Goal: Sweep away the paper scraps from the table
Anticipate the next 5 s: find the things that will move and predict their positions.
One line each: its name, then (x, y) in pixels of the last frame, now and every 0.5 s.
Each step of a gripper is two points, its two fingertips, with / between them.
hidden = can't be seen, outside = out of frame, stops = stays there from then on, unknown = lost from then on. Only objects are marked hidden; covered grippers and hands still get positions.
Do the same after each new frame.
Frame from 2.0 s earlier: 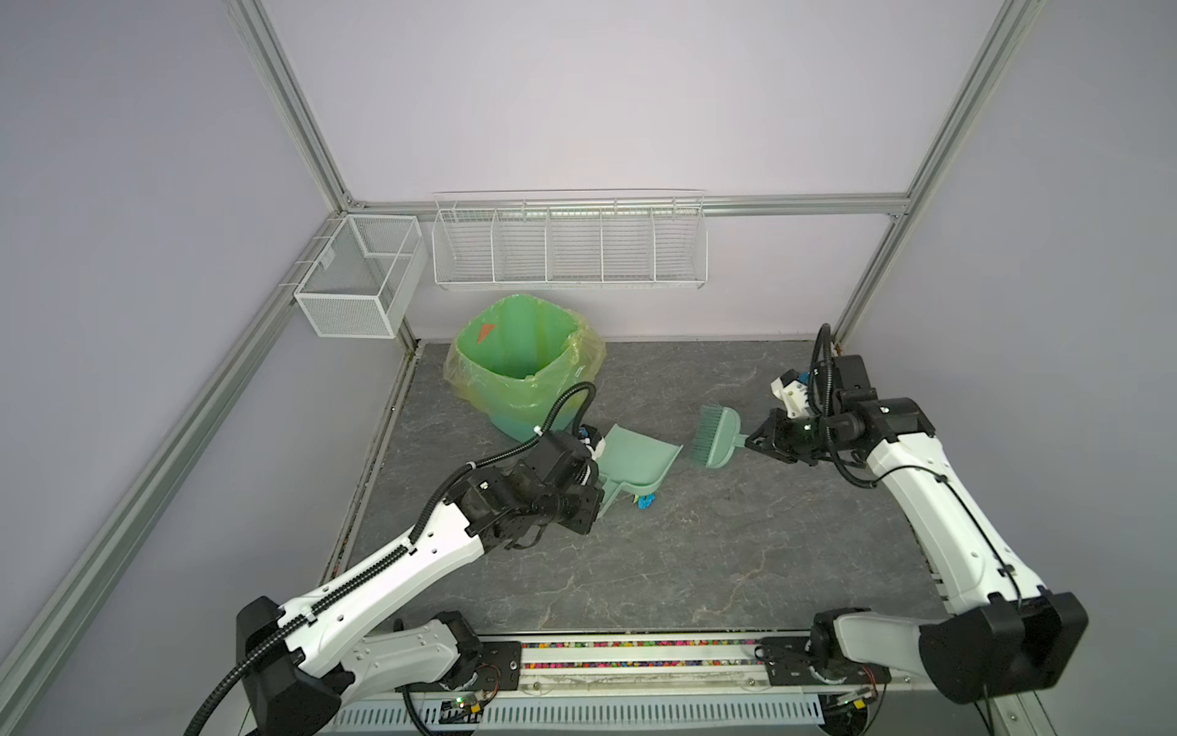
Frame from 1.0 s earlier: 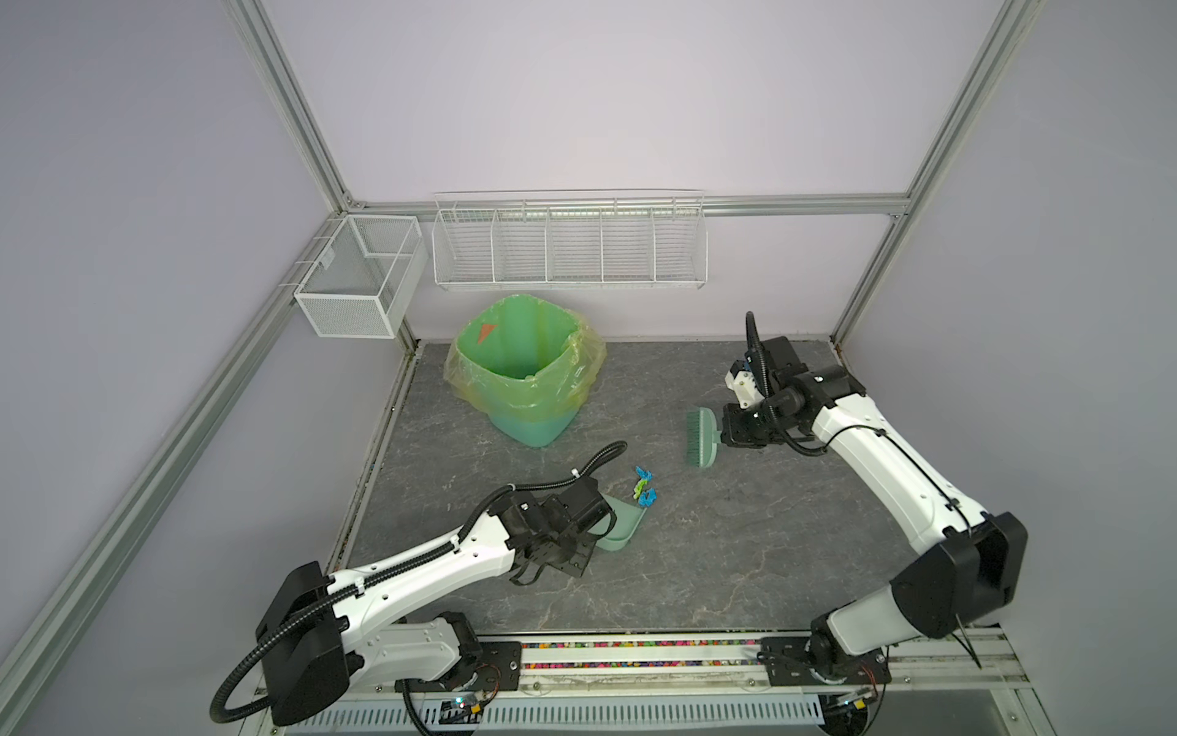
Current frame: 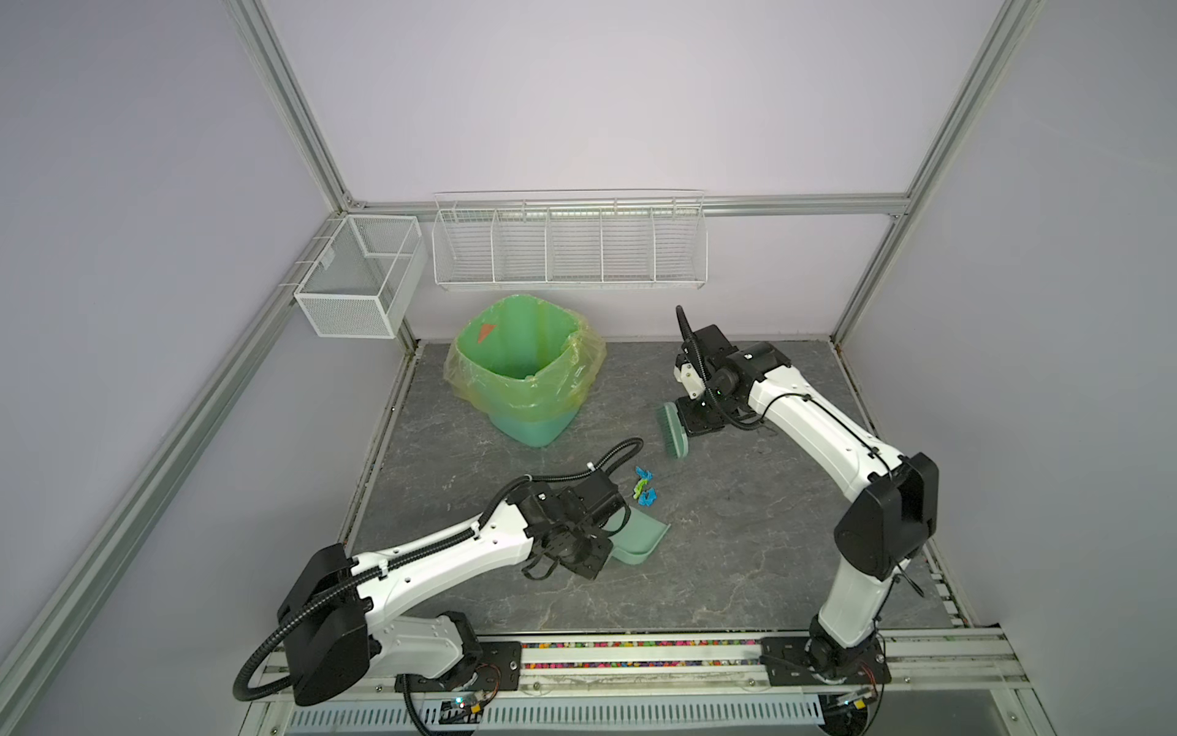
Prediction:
green dustpan: (631, 535) (636, 532) (636, 524) (631, 521) (628, 518) (625, 515) (625, 513) stops
green hand brush: (679, 429) (653, 486) (666, 482) (640, 420) (640, 448) (657, 427) (642, 453) (650, 464) (666, 466) (675, 467) (675, 473)
blue paper scrap: (647, 497) (649, 521) (635, 541) (631, 536) (628, 532) (625, 530) (625, 528) stops
blue paper scrap: (644, 473) (631, 486) (633, 486) (633, 486) (631, 486) (631, 486) hidden (622, 506) stops
right gripper: (684, 420)/(688, 429) (668, 473)/(671, 482) (688, 477)/(690, 486) (657, 421)/(657, 431) (658, 450)/(658, 459) (673, 436)/(673, 445) (657, 453)/(657, 462) (669, 466)/(669, 476) (686, 473)/(686, 482) stops

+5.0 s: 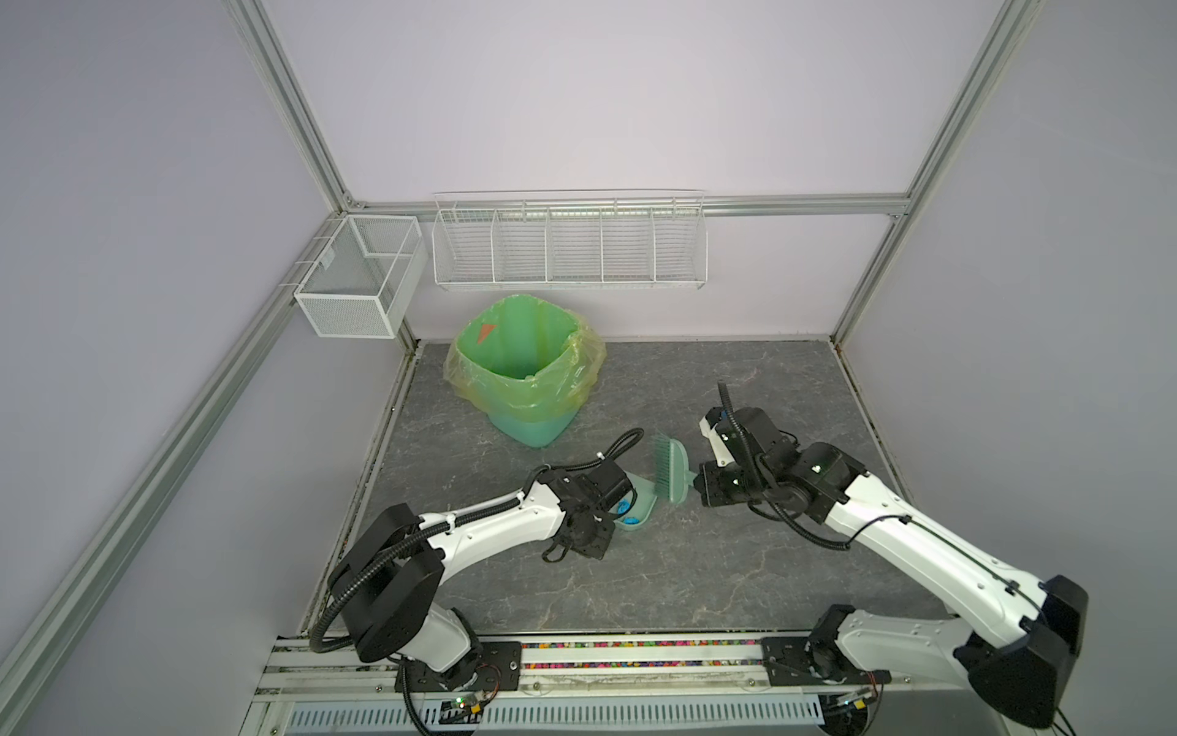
green dustpan: (627, 504) (627, 505) (628, 497) (621, 445) (593, 372) (541, 337) (489, 302) (506, 314) (507, 301) (517, 283) (575, 367)
green hand brush: (675, 473) (675, 471) (679, 468) (689, 464) (703, 468) (713, 470) (723, 473) (720, 477) (720, 480) (718, 471) (718, 457)
blue paper scrap: (631, 521) (631, 521) (630, 515) (627, 486) hidden hidden (502, 320) hidden hidden hidden hidden
blue paper scrap: (623, 506) (625, 510) (625, 506) (623, 484) hidden hidden (497, 320) hidden hidden hidden hidden
left gripper: (601, 524)/(609, 534) (601, 526)/(611, 534) (601, 520)/(610, 527) (597, 480)/(606, 486) (576, 411)/(587, 416) (531, 378)/(541, 379) (486, 344)/(495, 342) (502, 350)/(511, 348) (499, 339)/(509, 337) (501, 326)/(512, 326) (543, 369)/(559, 375)
right gripper: (693, 478)/(693, 488) (694, 478)/(694, 487) (698, 476)/(698, 485) (707, 476)/(707, 485) (722, 482)/(720, 491) (736, 489)/(733, 498) (750, 497)/(747, 506) (748, 503)/(744, 512) (747, 505)/(744, 514) (744, 493)/(741, 502) (740, 474)/(738, 483)

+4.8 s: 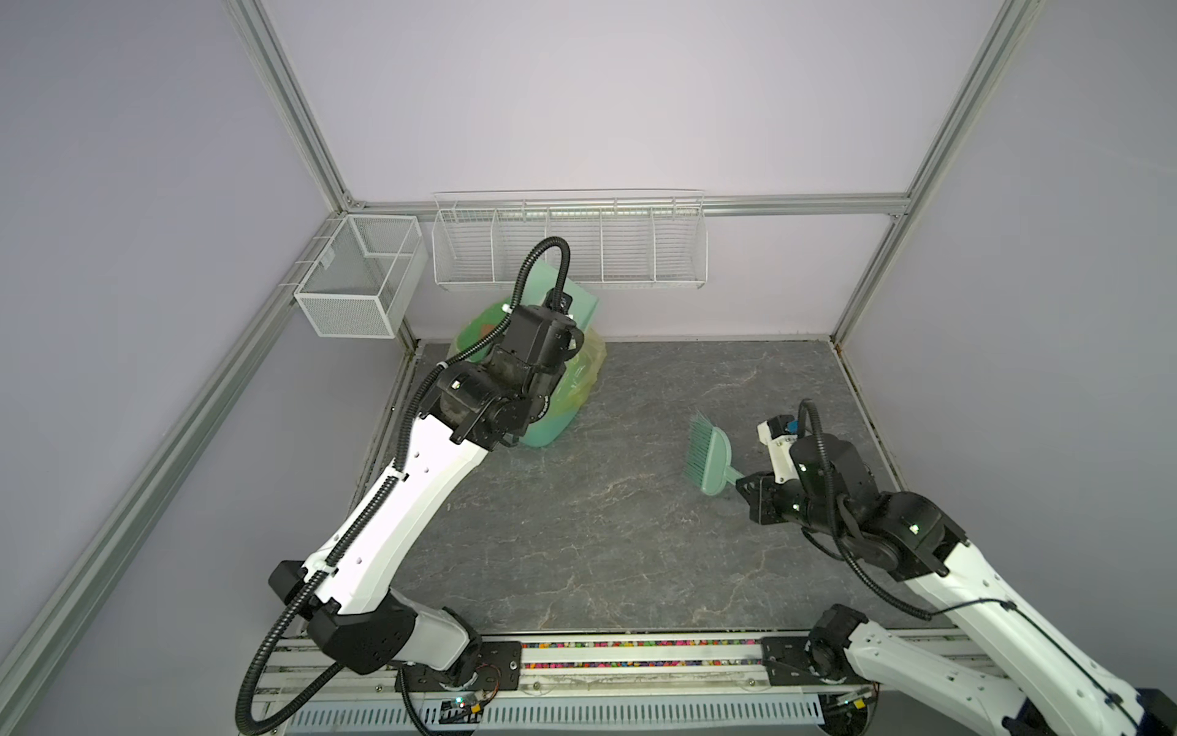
green dustpan: (555, 304) (605, 462) (583, 494) (579, 504) (579, 504) (579, 504) (579, 504) (579, 504) (576, 509) (586, 504) (601, 490)
green hand brush: (713, 460) (725, 453) (729, 449) (717, 447) (697, 448) (681, 454) (673, 463) (666, 475) (661, 473) stops
left gripper: (532, 339)/(542, 342) (561, 414)/(585, 423) (577, 455)/(598, 464) (575, 483)/(594, 492) (566, 487)/(575, 503) (549, 476)/(550, 498) (540, 479)/(541, 498) (542, 491)/(542, 502) (547, 510)/(548, 521) (569, 518)/(574, 527) (600, 512)/(607, 520)
right gripper: (738, 478)/(736, 488) (745, 467)/(741, 477) (749, 464)/(747, 473) (737, 459)/(735, 468) (719, 459)/(718, 468) (706, 465)/(704, 474) (699, 474)/(697, 483) (693, 486)/(691, 495) (689, 484)/(687, 494) stops

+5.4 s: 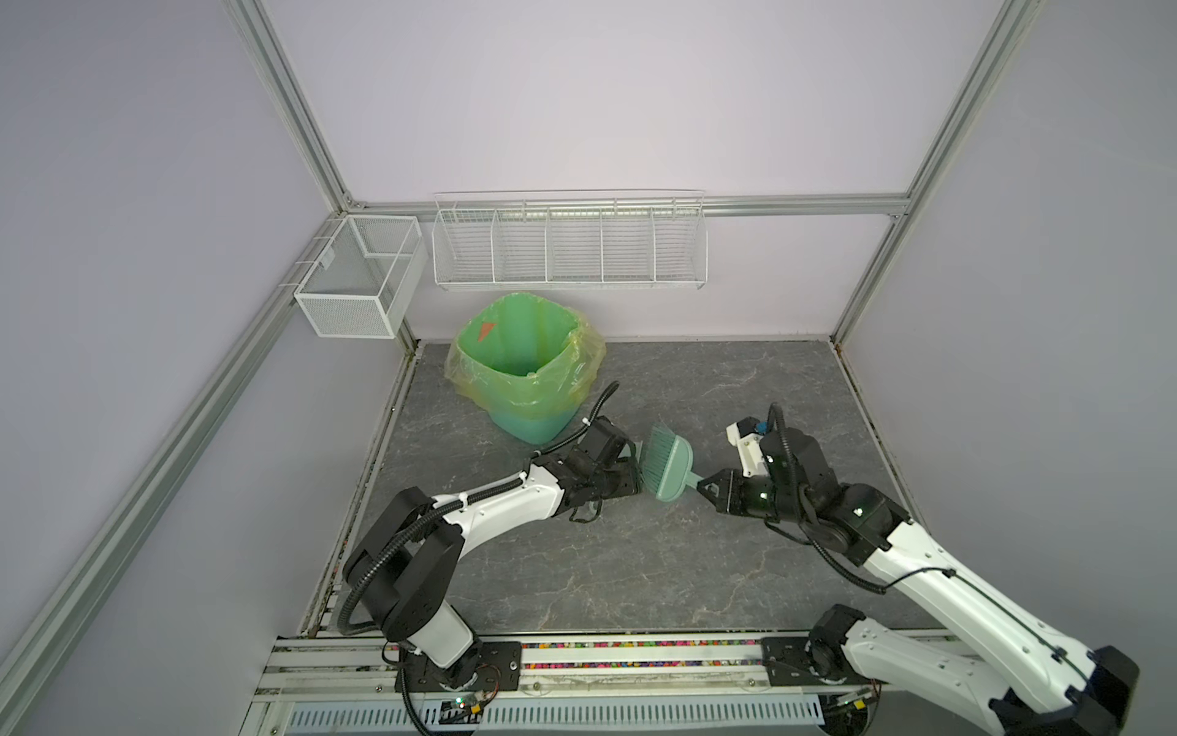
green hand brush: (671, 467) (649, 440) (623, 444) (612, 451) stops
left gripper: (629, 478)/(636, 488) (594, 493)/(607, 495) (578, 473)/(583, 500) (573, 468)/(577, 496) (570, 467)/(574, 495) (570, 467)/(574, 495) (570, 466)/(574, 493) (550, 454)/(565, 469) (453, 450)/(477, 449) (433, 453)/(461, 447) (430, 451)/(474, 445)
right gripper: (699, 480)/(695, 489) (677, 451)/(675, 460) (649, 448)/(647, 457) (635, 449)/(633, 458) (634, 452)/(632, 462) (642, 449)/(636, 466) (655, 442)/(649, 462) (693, 432)/(695, 453) (746, 434)/(747, 457) (774, 442)/(772, 466) (782, 454)/(774, 478)

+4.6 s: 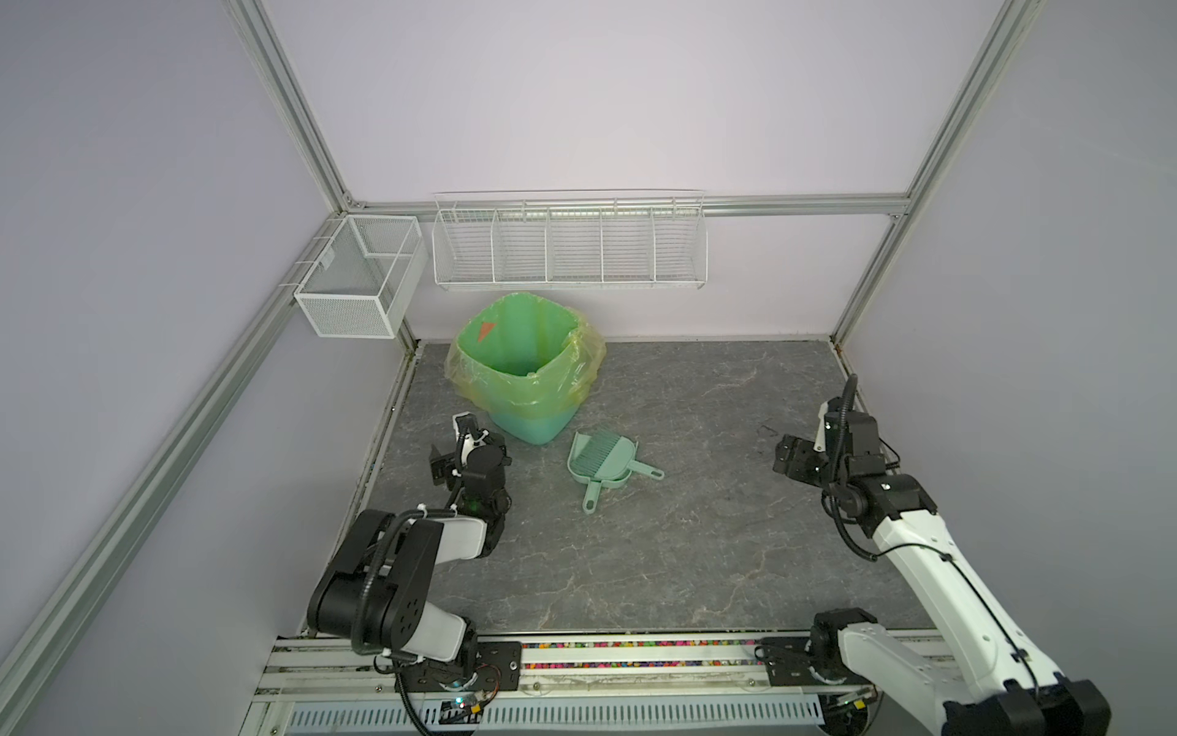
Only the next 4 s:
left gripper: (436, 454)/(463, 449) (429, 450)/(477, 442) (427, 447)/(486, 432) stops
right gripper: (780, 445)/(776, 469) (784, 452)/(776, 475) (793, 442)/(786, 465) (804, 443)/(796, 466) (788, 445)/(784, 467) (767, 441)/(768, 467) stops

